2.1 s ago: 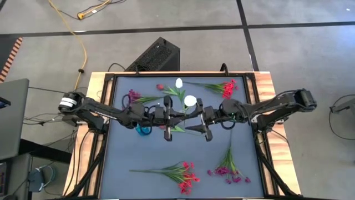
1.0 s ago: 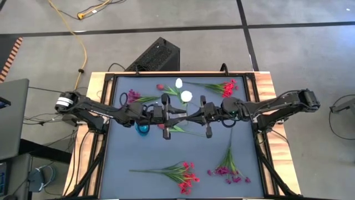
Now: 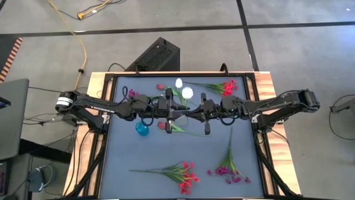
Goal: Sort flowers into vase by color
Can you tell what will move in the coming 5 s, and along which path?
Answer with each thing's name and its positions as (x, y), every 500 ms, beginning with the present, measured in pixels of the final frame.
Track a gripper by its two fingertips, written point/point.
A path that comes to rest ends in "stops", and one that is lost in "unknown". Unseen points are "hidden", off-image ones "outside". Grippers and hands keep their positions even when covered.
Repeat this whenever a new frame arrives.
white tulip: (186, 102) (188, 103) (191, 104) stops
robot's left gripper: (190, 110)/(190, 111) (189, 109)/(189, 109) (189, 107)/(189, 107) (189, 106)/(189, 106) (190, 109)/(190, 109) (187, 107)/(188, 110) (176, 105)/(178, 112) (152, 120)/(152, 127) (148, 126)/(148, 132) (156, 145)/(153, 152) (163, 140)/(160, 147)
robot's right gripper: (185, 115)/(185, 115) (191, 118)/(190, 111) (200, 118)/(200, 110) (200, 119)/(200, 111) (200, 122)/(200, 115) (200, 128)/(200, 120) (203, 132)/(204, 125) (207, 142)/(207, 135) (216, 150)/(214, 143) (220, 145)/(218, 137) (216, 141)/(214, 133)

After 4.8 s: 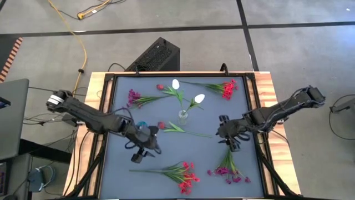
red flower bunch: (175, 175) (175, 175) (175, 175) (175, 175) (175, 175) (177, 175) (180, 167) (190, 150) (184, 121) (168, 116) (174, 131)
robot's left gripper: (158, 149)/(155, 156) (165, 136)/(163, 143) (155, 159)/(153, 167) (159, 170)/(157, 177) (162, 167)/(160, 174) (165, 168)/(163, 174) (167, 163)/(167, 163) (179, 147)/(179, 147) (184, 116)/(184, 116) (174, 123)/(174, 123) (179, 135)/(179, 135)
robot's right gripper: (219, 143)/(216, 135) (211, 141)/(209, 133) (207, 150)/(205, 143) (206, 164)/(205, 157) (206, 168)/(206, 160) (204, 159)/(203, 152) (206, 154)/(207, 146) (213, 140)/(215, 133) (212, 141)/(214, 134) (205, 141)/(205, 132) (185, 140)/(185, 130)

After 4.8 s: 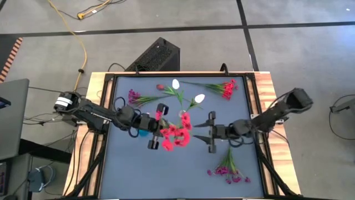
red flower bunch: (173, 131) (175, 132) (177, 134) (177, 135) (174, 136) (171, 132) (168, 124) (166, 114) (163, 103) (156, 98) (171, 99)
robot's left gripper: (177, 132)/(177, 132) (181, 136)/(181, 136) (181, 137)/(181, 137) (181, 138)/(181, 138) (182, 133)/(180, 140) (182, 122)/(182, 133) (183, 123)/(182, 132) (183, 126)/(183, 127) (183, 116)/(183, 116) (180, 103)/(180, 103) (184, 105)/(184, 105)
robot's right gripper: (193, 136)/(193, 127) (180, 142)/(180, 132) (174, 141)/(174, 132) (173, 138)/(173, 137) (176, 139)/(176, 138) (177, 131)/(177, 130) (177, 131)/(177, 130) (177, 132)/(177, 128) (190, 132)/(191, 122) (198, 133)/(200, 123) (199, 132)/(201, 122)

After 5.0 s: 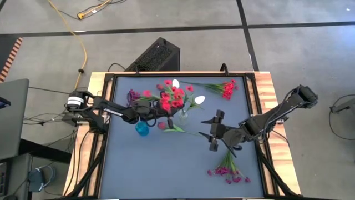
white tulip: (194, 104) (189, 109) (187, 112) (186, 114) (184, 116) (179, 117) stops
red flower bunch: (171, 99) (175, 98) (178, 97) (179, 98) (177, 100) (170, 102) (173, 104) stops
red flower bunch: (219, 88) (219, 88) (219, 88) (219, 88) (219, 88) (219, 88) (219, 88) (219, 88) (222, 87) (225, 84) (224, 82)
robot's left gripper: (184, 105)/(184, 105) (184, 107)/(184, 107) (184, 110)/(184, 110) (183, 110)/(183, 111) (183, 111)/(184, 115) (177, 109)/(178, 113) (179, 109)/(180, 114) (176, 111)/(176, 115) (155, 109)/(156, 114) (139, 102)/(140, 107) (143, 94)/(143, 98)
robot's right gripper: (199, 132)/(201, 122) (202, 125)/(205, 116) (210, 112)/(214, 105) (213, 95)/(218, 89) (207, 88)/(211, 82) (203, 88)/(206, 82) (201, 88)/(204, 82) (203, 87)/(206, 82) (205, 91)/(206, 89) (210, 76)/(210, 76) (205, 82)/(205, 82)

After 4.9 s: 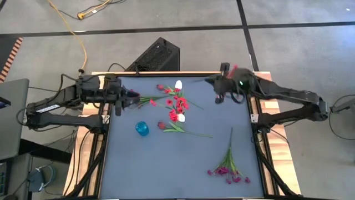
red flower bunch: (225, 78) (221, 97) (216, 117) (211, 130) (204, 131) (201, 130) (203, 131) (205, 131) (205, 124) stops
robot's left gripper: (139, 95)/(140, 99) (145, 96)/(145, 100) (144, 131)/(144, 134) (165, 150)/(165, 153) (177, 155)/(177, 158) (179, 155)/(180, 158) (179, 158)/(179, 159) (180, 155)/(180, 155) (185, 152)/(185, 152) (188, 150)/(188, 150) (188, 150)/(188, 150)
robot's right gripper: (206, 80)/(206, 80) (206, 93)/(206, 93) (204, 124)/(204, 124) (200, 142)/(200, 142) (190, 146)/(190, 146) (187, 144)/(187, 144) (187, 143)/(187, 143) (189, 147)/(188, 147) (204, 157)/(203, 149) (200, 148)/(199, 141) (189, 147)/(187, 139)

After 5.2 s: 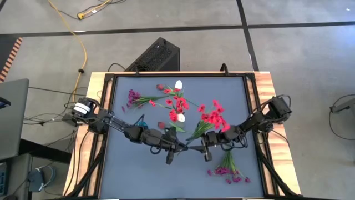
white tulip: (181, 117) (181, 117) (181, 117) (181, 117) (181, 117) (185, 119) (191, 122) (190, 119) (188, 115) stops
white tulip: (179, 94) (179, 94) (179, 94) (179, 94) (179, 94) (184, 97) (180, 109) (176, 107) (177, 95) (175, 97) (174, 98)
red flower bunch: (175, 105) (175, 105) (175, 105) (175, 105) (175, 105) (179, 109) (185, 117) (182, 114) (179, 107) stops
red flower bunch: (206, 123) (212, 133) (232, 112) (221, 107) (219, 104) (216, 102) (216, 102) (218, 101) (216, 100) (210, 101) (206, 99)
robot's left gripper: (188, 148)/(188, 148) (188, 146)/(188, 149) (173, 128)/(175, 134) (169, 119)/(171, 125) (174, 119)/(175, 125) stops
robot's right gripper: (187, 147)/(186, 140) (187, 142)/(187, 142) (201, 116)/(202, 116) (194, 109)/(194, 109) (192, 108)/(192, 108) (190, 108)/(190, 108) (187, 110)/(187, 109) (192, 106)/(192, 105) (192, 108)/(192, 108) (189, 110)/(189, 109) (188, 109)/(188, 108)

